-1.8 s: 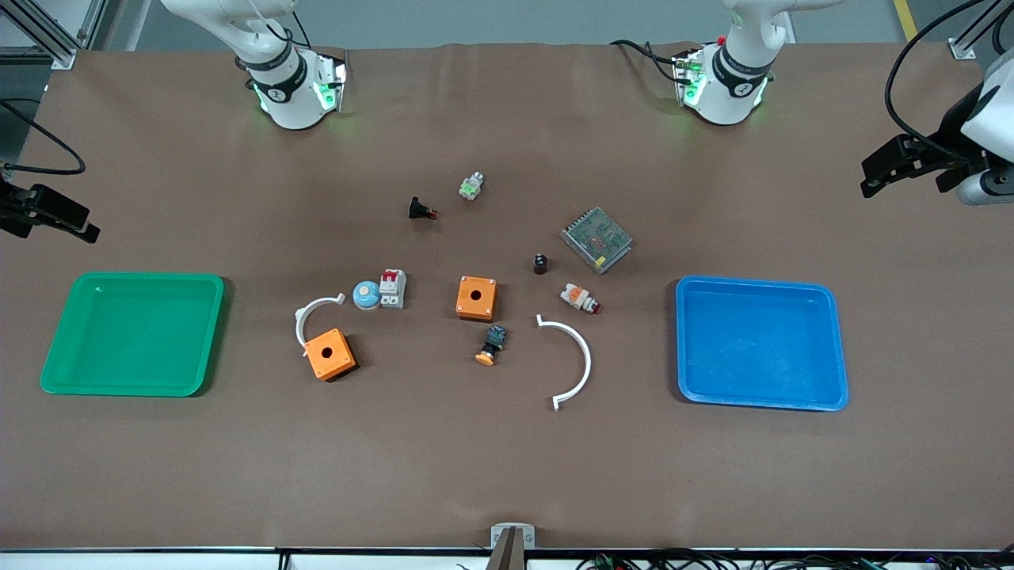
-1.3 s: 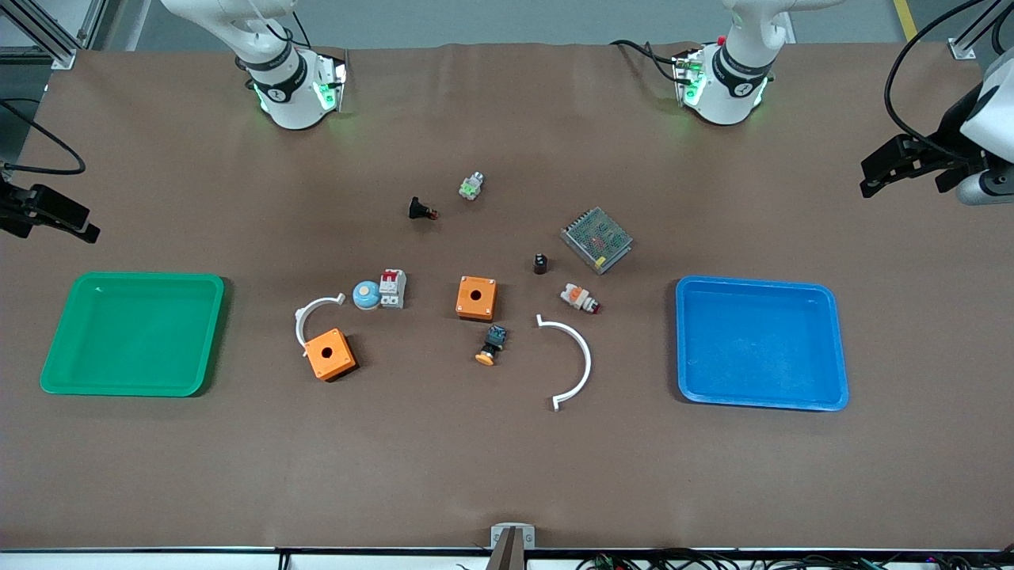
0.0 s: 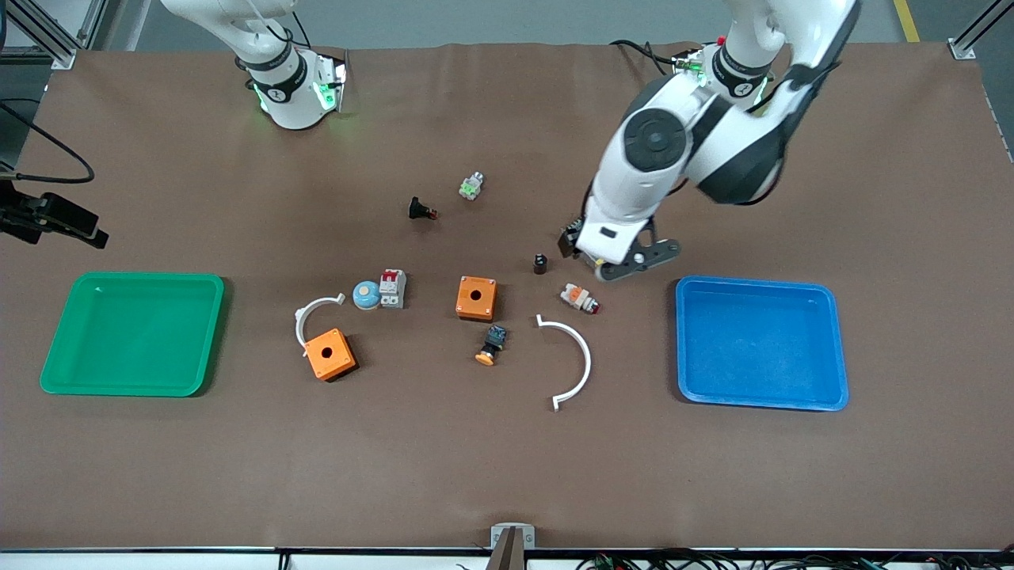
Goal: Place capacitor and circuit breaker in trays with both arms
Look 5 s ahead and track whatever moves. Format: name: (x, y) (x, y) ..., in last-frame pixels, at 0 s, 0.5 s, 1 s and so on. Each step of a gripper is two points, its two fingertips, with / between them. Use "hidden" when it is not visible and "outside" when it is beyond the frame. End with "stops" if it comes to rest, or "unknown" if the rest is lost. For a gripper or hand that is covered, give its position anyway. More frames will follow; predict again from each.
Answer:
small black cylindrical capacitor: (540, 263) hidden hidden hidden hidden hidden hidden hidden (773, 355) stops
robot's left gripper: (573, 255)/(617, 238) (543, 270)/(572, 252) (529, 274)/(553, 257) (528, 270)/(546, 258) (532, 269)/(544, 260) (576, 298)/(589, 287) (689, 327)/(704, 317) (769, 339)/(785, 331) (773, 354)/(788, 347) (767, 362)/(791, 350) (802, 380)/(846, 362)
robot's right gripper: (43, 239)/(104, 243) (88, 272)/(147, 274) (102, 281)/(160, 282) (102, 282)/(160, 282) (138, 291)/(196, 289) (245, 288)/(298, 285) (325, 276)/(373, 278) (352, 273)/(396, 273) (360, 281)/(402, 282) (370, 285)/(409, 285) (382, 287)/(400, 287)

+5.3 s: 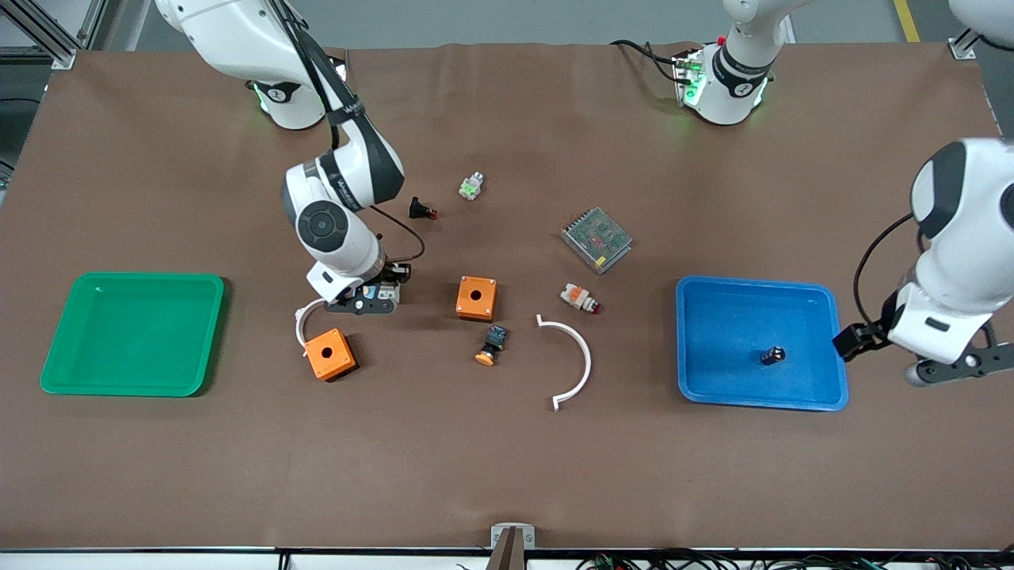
white circuit breaker with red switch: (388, 288) (273, 280) (137, 274) (106, 312) (105, 334) (114, 341) (123, 344) stops
robot's left gripper: (848, 357)/(906, 344) (871, 306)/(940, 296) (871, 235)/(943, 228) (867, 195)/(937, 191) stops
robot's right gripper: (376, 280)/(394, 281) (249, 260)/(271, 263) (113, 271)/(135, 274) (78, 318)/(98, 319) (82, 334)/(102, 335) (95, 342)/(114, 343) (104, 342)/(122, 343) (91, 333)/(133, 335) (117, 297)/(164, 306) (100, 250)/(152, 259) (27, 217)/(87, 227)

